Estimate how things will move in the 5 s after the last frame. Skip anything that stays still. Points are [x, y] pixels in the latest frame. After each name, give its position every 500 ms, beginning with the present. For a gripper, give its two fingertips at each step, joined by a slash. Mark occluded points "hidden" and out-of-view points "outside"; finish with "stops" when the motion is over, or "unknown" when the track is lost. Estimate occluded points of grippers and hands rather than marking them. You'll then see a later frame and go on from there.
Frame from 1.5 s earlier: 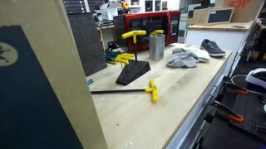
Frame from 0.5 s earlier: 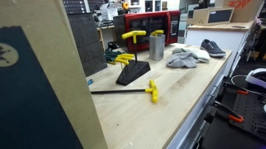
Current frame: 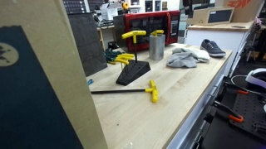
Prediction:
gripper: [189, 13]/[187, 14] [176, 11]/[174, 13] [172, 10]/[171, 12] [159, 16]/[159, 18] [136, 20]/[139, 22] [126, 26]/[134, 25] [130, 28]/[140, 26] [127, 29]/[137, 30] [124, 33]/[133, 34] [129, 36]/[136, 37] [130, 35]/[132, 36]

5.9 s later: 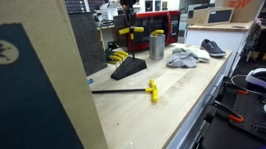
large yellow T-handle hex key: [132, 42] [131, 41] [133, 40] [134, 37] [135, 35] [136, 33] [136, 33] [133, 36] [133, 44] stops
black wedge stand with small hex keys: [129, 67] [127, 69] [129, 70] [133, 68] [136, 66] [139, 64] [140, 63] [136, 66] [135, 68] stops
gripper: [130, 32]/[132, 33] [129, 31]/[130, 31] [131, 29]/[132, 29] [132, 25]/[134, 26] [130, 24]/[134, 24] [132, 23]/[136, 23] [132, 23]/[136, 23] [129, 26]/[133, 26] [123, 18]/[134, 20] [132, 12]/[141, 14] [135, 20]/[138, 21]

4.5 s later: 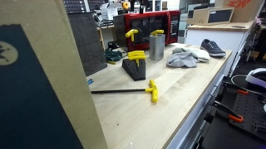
gripper: [132, 12]/[140, 14] [135, 19]/[139, 20] [132, 27]/[133, 28] [130, 24]/[130, 24] [126, 25]/[128, 24] [121, 26]/[131, 22] [127, 31]/[141, 27] [128, 32]/[142, 30] [125, 28]/[139, 27] [125, 31]/[138, 30] [127, 37]/[134, 37]

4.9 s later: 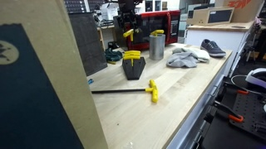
large yellow T-handle hex key: [132, 43] [132, 43] [132, 44] [132, 44] [132, 42] [132, 38] [132, 36] [133, 35] [136, 36] [136, 38] [133, 38]
black wedge stand with small hex keys: [133, 67] [133, 67] [133, 69] [134, 71] [135, 69] [136, 67] [135, 65] [136, 64] [139, 64] stops
gripper: [127, 36]/[135, 36] [129, 37]/[132, 37] [130, 37]/[132, 37] [128, 37]/[132, 37] [129, 35]/[133, 35] [129, 28]/[133, 28] [129, 28]/[133, 28] [131, 27]/[135, 27] [133, 28]/[137, 28] [133, 31]/[137, 31] [130, 30]/[134, 30]

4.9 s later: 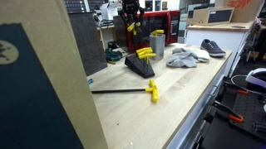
large yellow T-handle hex key: [135, 38] [126, 37] [121, 37] [118, 36] [121, 37] [127, 35] [134, 34] [134, 30] [121, 26] [114, 29] [114, 30]
black wedge stand with small hex keys: [140, 66] [128, 65] [123, 65] [120, 66] [123, 70] [125, 72] [127, 74] stops
gripper: [132, 31]/[135, 31] [121, 29]/[126, 29] [119, 27]/[123, 28] [115, 28]/[120, 29] [118, 29]/[122, 29] [123, 30]/[128, 30] [130, 32]/[135, 32] [134, 19]/[139, 18] [116, 17]/[120, 17] [110, 21]/[115, 22] [110, 21]/[115, 21]

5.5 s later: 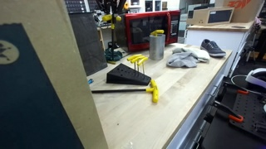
large yellow T-handle hex key: [113, 32] [114, 34] [116, 37] [116, 40] [116, 41] [116, 41] [116, 42] [115, 43] [115, 47] stops
gripper: [109, 23]/[113, 24] [111, 25]/[115, 25] [113, 29]/[117, 29] [113, 32]/[117, 32] [113, 33]/[117, 33] [113, 33]/[117, 33] [113, 33]/[117, 33] [111, 35]/[116, 35] [112, 41]/[116, 41] [112, 41]/[116, 41] [107, 33]/[120, 34]

